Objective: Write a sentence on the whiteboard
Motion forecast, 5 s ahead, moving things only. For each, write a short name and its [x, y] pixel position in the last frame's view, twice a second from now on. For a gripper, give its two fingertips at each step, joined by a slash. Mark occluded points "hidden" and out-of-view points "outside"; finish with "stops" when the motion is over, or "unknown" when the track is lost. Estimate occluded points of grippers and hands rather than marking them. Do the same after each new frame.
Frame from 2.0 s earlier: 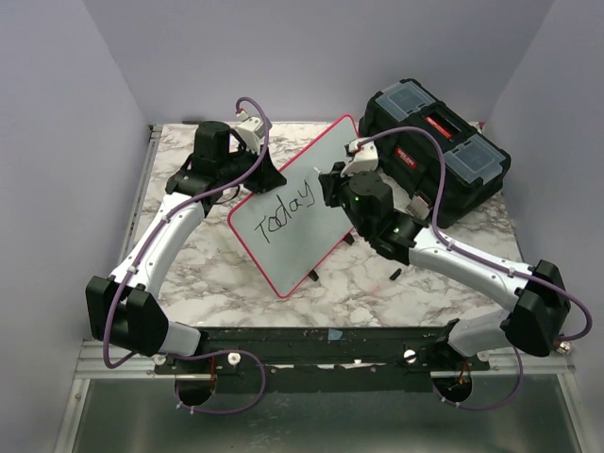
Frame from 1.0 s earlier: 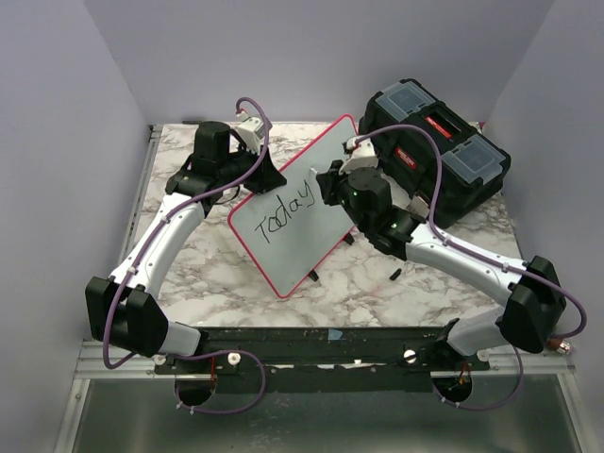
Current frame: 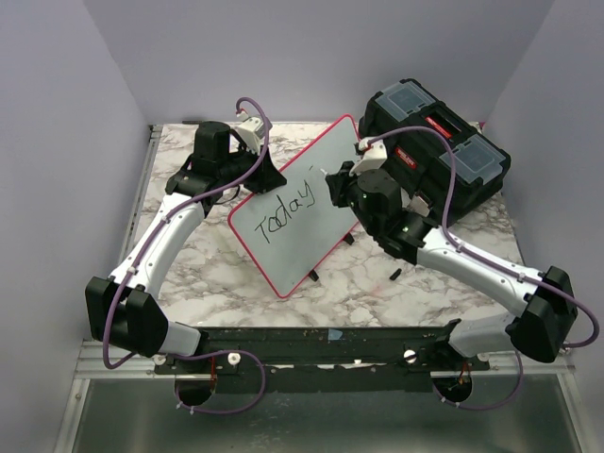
whiteboard marker: [335, 180] [333, 177] [330, 178] [329, 182] [330, 184] [335, 184] [335, 186] [332, 190] [320, 213] [308, 235] [295, 258]
robot's right gripper: [330, 176]/[332, 176] [328, 173]/[330, 173] [324, 174]/[326, 174] [323, 181]/[324, 180] [326, 180]/[327, 180] [330, 178]/[332, 178] [331, 185]/[333, 184] [327, 187]/[328, 186] [327, 215]/[328, 215] [305, 242]/[306, 241] [290, 255]/[291, 253]

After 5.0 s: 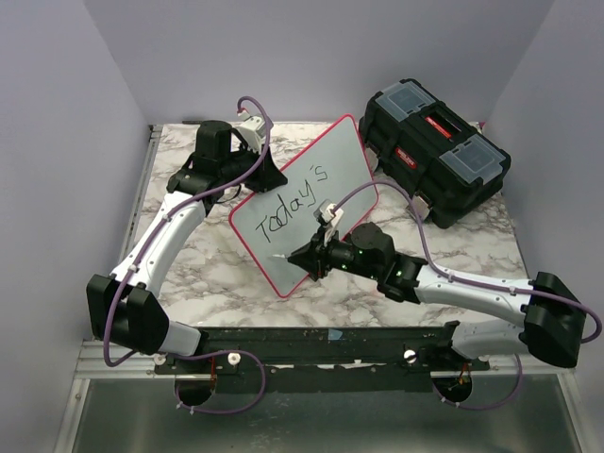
whiteboard marker: [295, 259] [296, 256] [297, 260] [297, 250] [297, 242] [298, 246] [303, 261] [309, 274] [304, 280] [290, 267] [307, 253]
robot's right gripper: [290, 255]/[291, 253] [290, 253]/[291, 252] [292, 257]/[294, 256] [295, 252]/[296, 251] [292, 237]/[294, 236] [293, 241]/[294, 240] [300, 260]/[301, 259] [305, 270]/[307, 269] [297, 278]/[298, 277] [284, 263]/[285, 262] [302, 250]/[303, 249]

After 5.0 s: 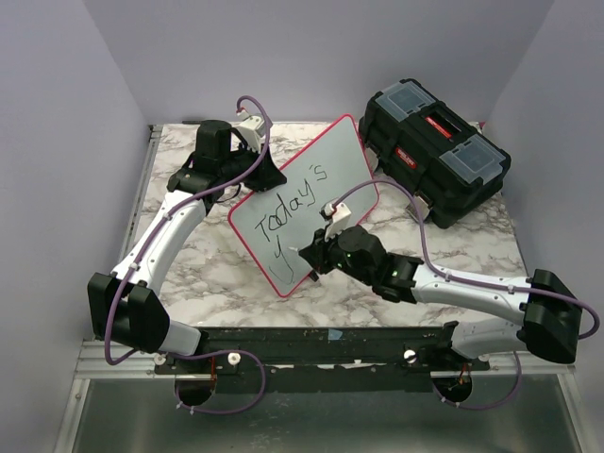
whiteboard marker: [307, 253] [307, 252] [307, 252] [307, 258] [310, 258] [310, 250] [315, 247] [320, 245] [321, 243] [315, 242] [316, 247]
robot's right gripper: [301, 250]/[303, 249] [302, 248]/[303, 248] [301, 249]/[303, 248] [303, 257]/[305, 256] [308, 256]/[310, 255] [304, 245]/[306, 244] [301, 246]/[302, 246] [310, 248]/[311, 247] [315, 238]/[317, 237] [308, 237]/[310, 236] [310, 242]/[312, 241]

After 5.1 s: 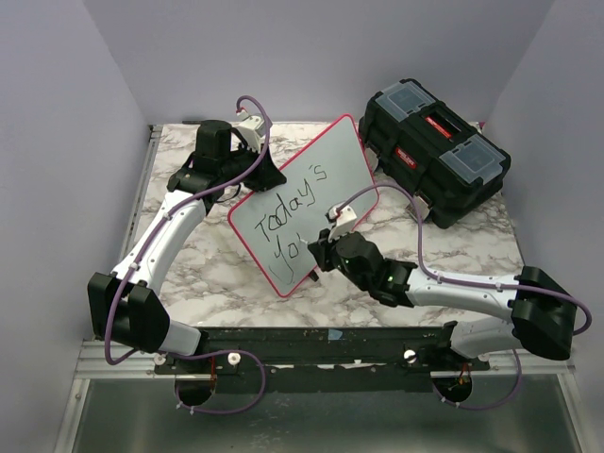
whiteboard marker: [316, 248] [319, 252] [321, 243] [317, 235] [322, 244] [323, 247] [320, 250] [319, 250] [317, 250] [319, 243] [323, 235]
robot's right gripper: [311, 243]/[313, 243] [315, 247]/[316, 246] [316, 237]/[317, 237] [312, 230]/[313, 229] [317, 241]/[319, 240] [315, 244]/[317, 243] [314, 247]/[315, 246] [312, 247]/[314, 246] [311, 247]/[313, 246] [306, 243]/[308, 242] [323, 228]/[325, 227]

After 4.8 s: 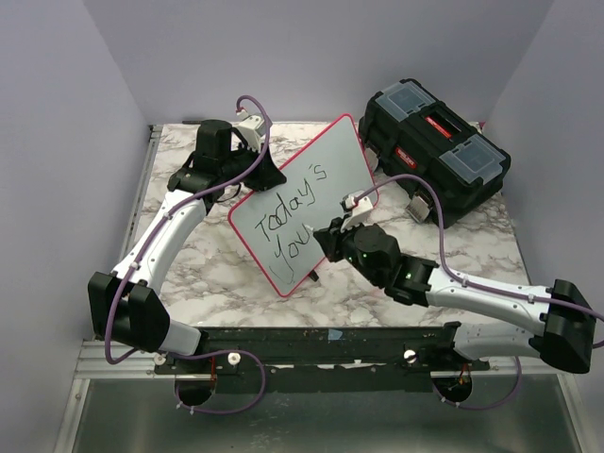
whiteboard marker: [322, 236] [324, 234] [327, 232] [327, 233] [331, 239] [333, 241] [330, 236] [327, 231] [324, 224] [325, 220] [344, 213]
robot's right gripper: [316, 231]/[318, 231] [328, 224]/[330, 224] [319, 224]/[321, 224] [318, 222]/[319, 222] [326, 236]/[327, 236] [327, 238]/[328, 238] [325, 234]/[326, 234] [320, 226]/[322, 225] [317, 218]/[318, 217] [319, 214]/[320, 214] [343, 207]/[345, 207]

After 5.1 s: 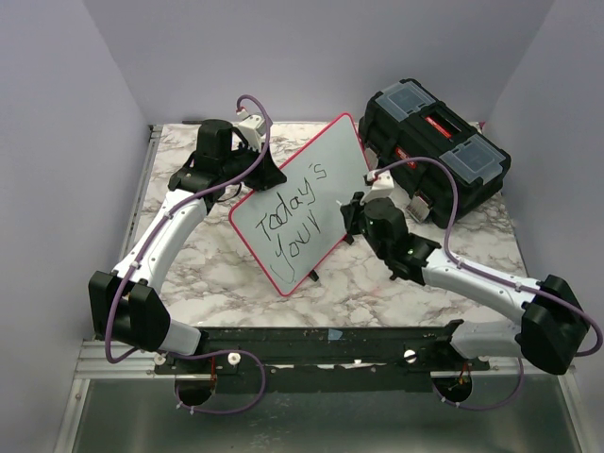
whiteboard marker: [349, 211] [348, 213] [345, 212] [341, 212] [342, 216] [343, 221] [344, 217] [342, 206] [341, 202] [344, 212] [347, 217]
robot's right gripper: [344, 207]/[346, 207] [344, 207]/[346, 207] [339, 208]/[340, 208] [335, 208]/[336, 207] [335, 216]/[336, 216] [337, 218]/[338, 217] [339, 214]/[340, 214] [335, 200]/[337, 200] [334, 197]/[336, 197] [338, 209]/[339, 208] [340, 212]/[341, 212]

